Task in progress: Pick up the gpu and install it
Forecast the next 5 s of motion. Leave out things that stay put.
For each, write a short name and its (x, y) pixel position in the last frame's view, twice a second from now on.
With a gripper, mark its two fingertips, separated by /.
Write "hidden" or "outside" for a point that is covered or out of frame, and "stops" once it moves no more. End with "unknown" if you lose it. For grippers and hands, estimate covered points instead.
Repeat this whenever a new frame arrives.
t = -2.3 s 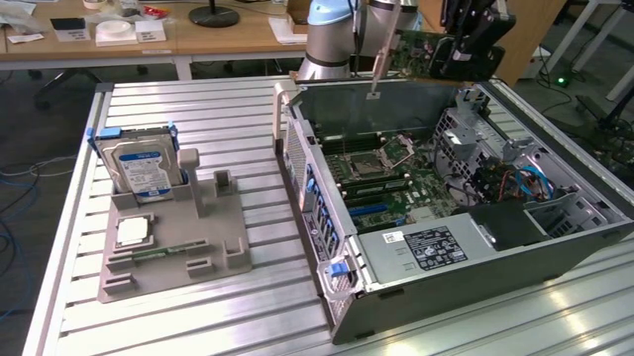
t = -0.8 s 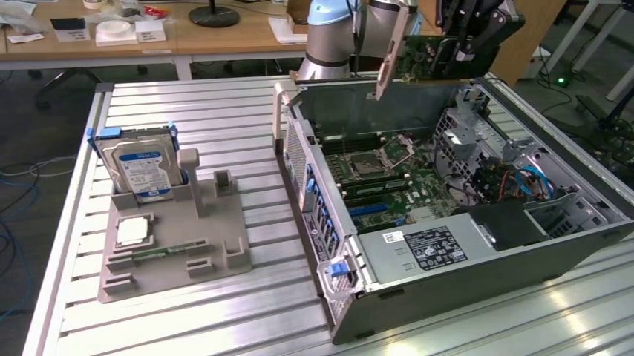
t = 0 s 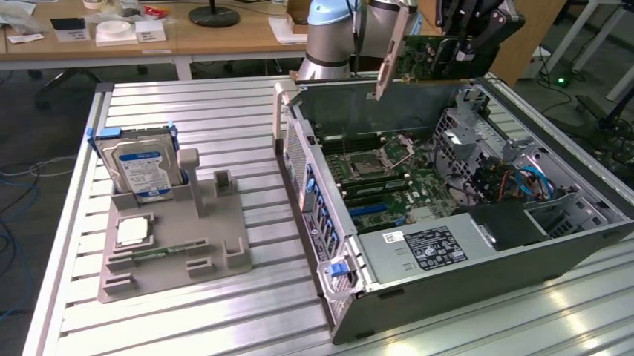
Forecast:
graphics card with metal bracket: (442, 58) (441, 62) (441, 67) (440, 72) (438, 78) (436, 84) (433, 89) (430, 94) (427, 99) (424, 106) (422, 111)
gripper: (442, 66)/(449, 73) (443, 68)/(450, 75) (441, 74)/(448, 81) (439, 78)/(446, 85) (437, 84)/(444, 91) (435, 89)/(442, 97) (433, 95)/(439, 102) (428, 100)/(435, 107) (426, 105)/(433, 112) (425, 110)/(431, 117) (422, 115)/(428, 122)

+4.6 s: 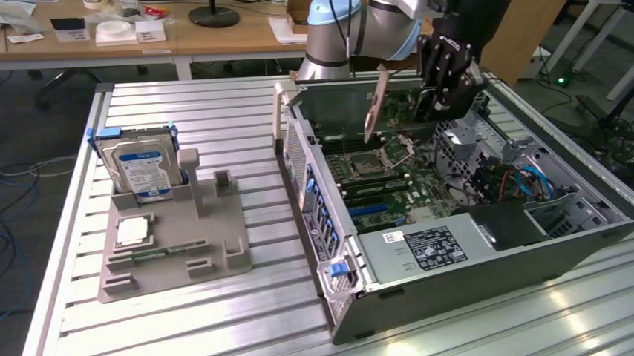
graphics card with metal bracket: (424, 107) (422, 112) (420, 117) (417, 122) (415, 127) (413, 131) (411, 135) (409, 139) (406, 143) (402, 147) (398, 151)
gripper: (424, 111)/(430, 118) (422, 116)/(428, 123) (419, 121)/(424, 128) (417, 126)/(422, 133) (416, 131)/(421, 138) (414, 135)/(419, 143) (412, 140)/(417, 147) (410, 144)/(415, 151) (407, 148)/(412, 155) (406, 150)/(410, 157) (399, 154)/(404, 162)

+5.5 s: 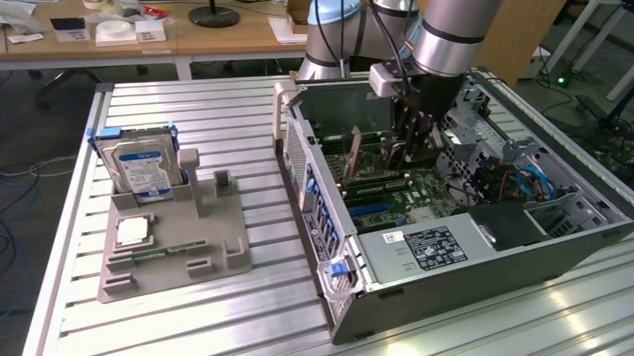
graphics card with metal bracket: (395, 155) (393, 161) (390, 165) (388, 169) (385, 171) (383, 174) (380, 177) (377, 180) (374, 183) stops
gripper: (398, 160)/(403, 168) (395, 165)/(400, 172) (392, 168)/(397, 176) (392, 172)/(396, 180) (389, 174)/(394, 182) (387, 178)/(392, 186) (385, 182)/(390, 190) (383, 184)/(387, 193) (379, 187)/(383, 195) stops

